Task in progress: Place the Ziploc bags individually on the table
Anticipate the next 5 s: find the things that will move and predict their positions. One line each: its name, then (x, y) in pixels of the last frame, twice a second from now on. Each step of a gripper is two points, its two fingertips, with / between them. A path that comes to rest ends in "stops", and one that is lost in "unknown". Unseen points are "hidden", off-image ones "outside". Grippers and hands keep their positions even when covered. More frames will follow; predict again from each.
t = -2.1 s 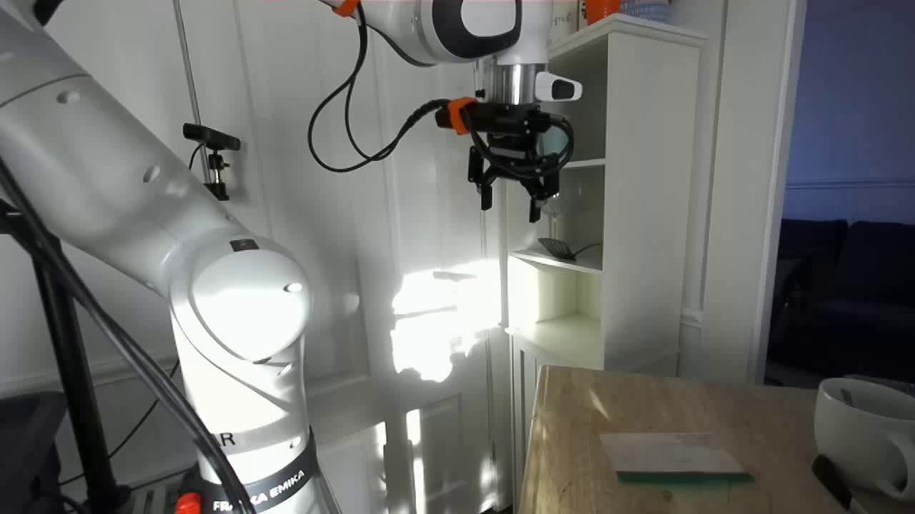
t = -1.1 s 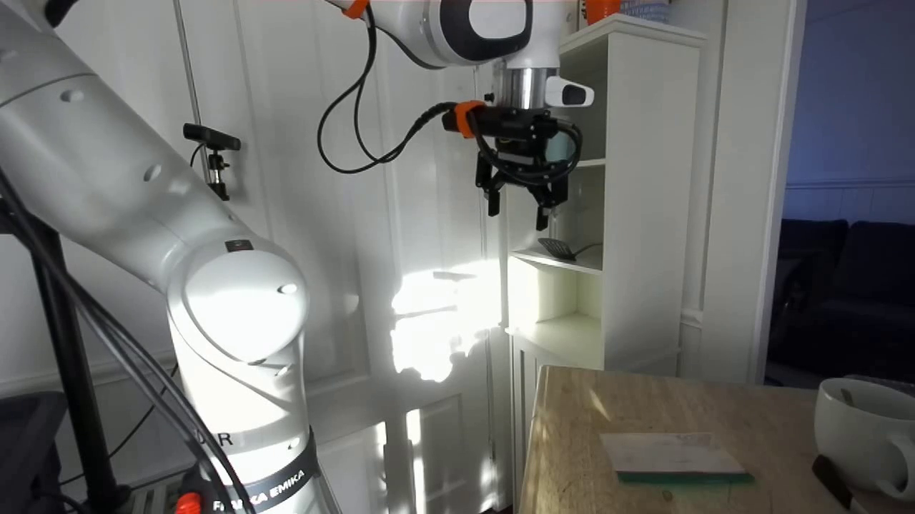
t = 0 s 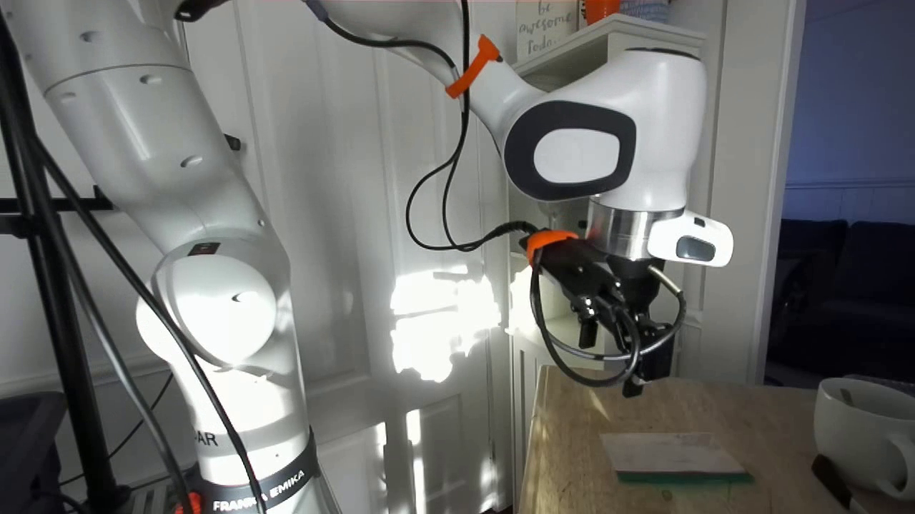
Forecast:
clear Ziploc bag with green seal: (673, 455) (673, 455) (673, 455) (673, 455) (673, 455) (673, 455) (673, 455) (673, 455) (673, 453) (672, 447) (681, 403)
clear Ziploc bag with green seal: (675, 458) (675, 458) (675, 458) (675, 458) (675, 458) (675, 458) (675, 458) (675, 458) (675, 455) (676, 453) (689, 428)
gripper: (630, 393)/(589, 349) (637, 413)/(596, 367) (641, 427)/(603, 379) (662, 456)/(632, 406) (678, 472)/(656, 433) (686, 482)/(672, 458) (691, 480)/(679, 461) (691, 477)/(679, 458) (688, 463)/(684, 457) (687, 451)/(685, 448) (688, 375)/(687, 373)

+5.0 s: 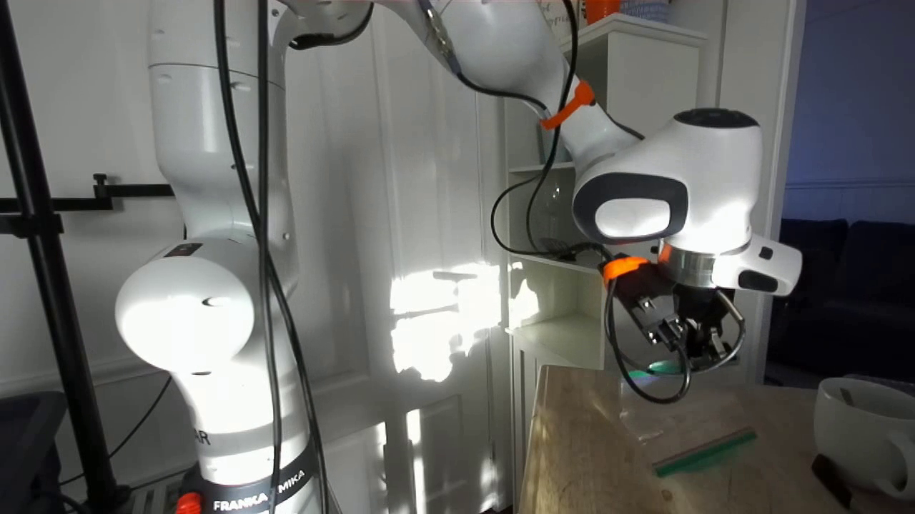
clear Ziploc bag with green seal: (681, 403) (691, 330) (685, 328) (735, 398) (793, 481) (726, 498) (692, 500) (667, 498) (659, 479) (660, 451) (661, 424)
clear Ziploc bag with green seal: (689, 428) (694, 352) (682, 350) (730, 428) (786, 505) hidden hidden hidden hidden hidden (666, 510)
gripper: (688, 375)/(687, 373) (697, 295)/(696, 294) (695, 290)/(694, 289) (750, 356)/(749, 355) (813, 442)/(811, 441) (754, 479)/(752, 478) (684, 477)/(679, 473) (666, 469)/(654, 457) (661, 465)/(656, 460) (659, 455)/(658, 454) (663, 362)/(663, 361)

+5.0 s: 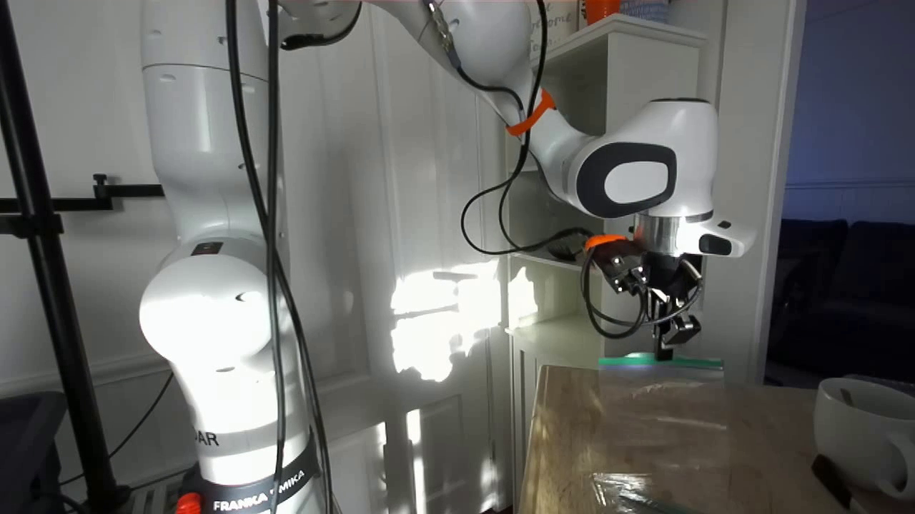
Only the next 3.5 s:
clear Ziploc bag with green seal: (661, 424) (664, 438) (667, 452) (670, 465) (663, 465) stops
gripper: (663, 362)/(663, 361) (674, 321)/(673, 320) (683, 376)/(682, 375) (673, 437)/(672, 436) (651, 440)/(650, 437) (680, 459)/(664, 429) (715, 439)/(681, 394) (730, 333)/(690, 303)

